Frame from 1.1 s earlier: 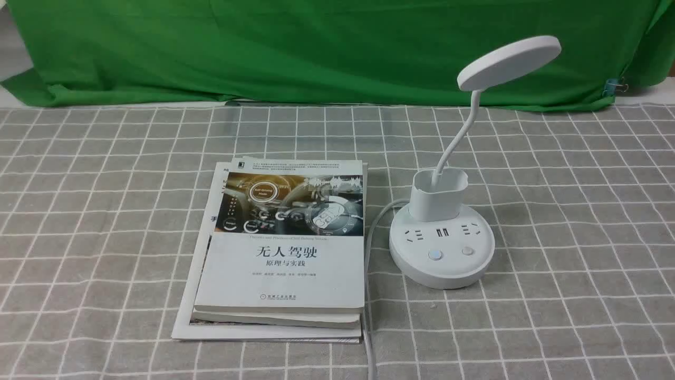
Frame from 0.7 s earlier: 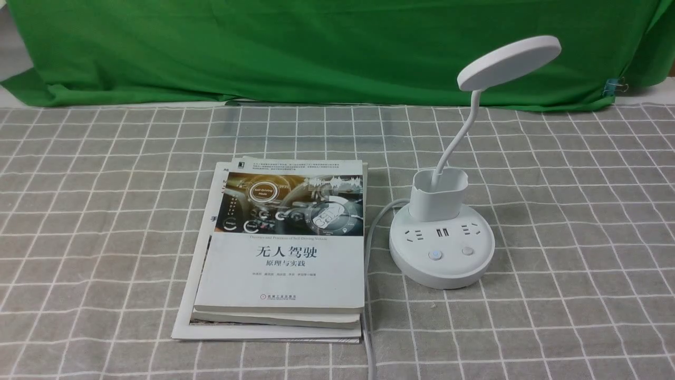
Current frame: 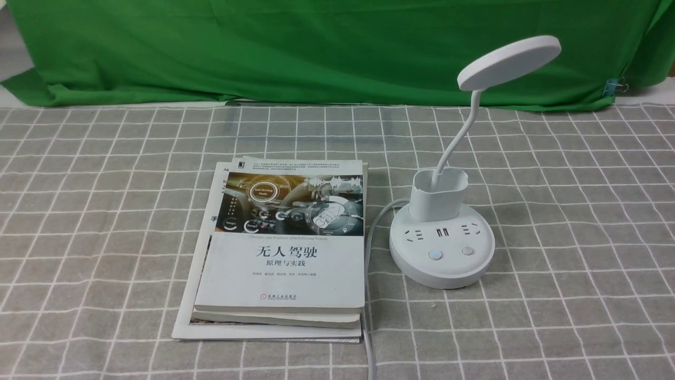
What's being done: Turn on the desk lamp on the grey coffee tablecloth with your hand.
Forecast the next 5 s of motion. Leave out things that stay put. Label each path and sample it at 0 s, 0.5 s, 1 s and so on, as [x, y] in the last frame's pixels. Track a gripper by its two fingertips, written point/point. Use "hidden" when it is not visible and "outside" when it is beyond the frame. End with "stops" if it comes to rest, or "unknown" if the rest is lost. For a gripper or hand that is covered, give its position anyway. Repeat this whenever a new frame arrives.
robot's right gripper: outside outside [663, 258]/[666, 258] [510, 233]/[512, 232] [470, 239]/[472, 239] [462, 241]/[464, 240] [472, 221]/[474, 220] [559, 263]/[562, 262] [614, 313]/[619, 311] outside outside

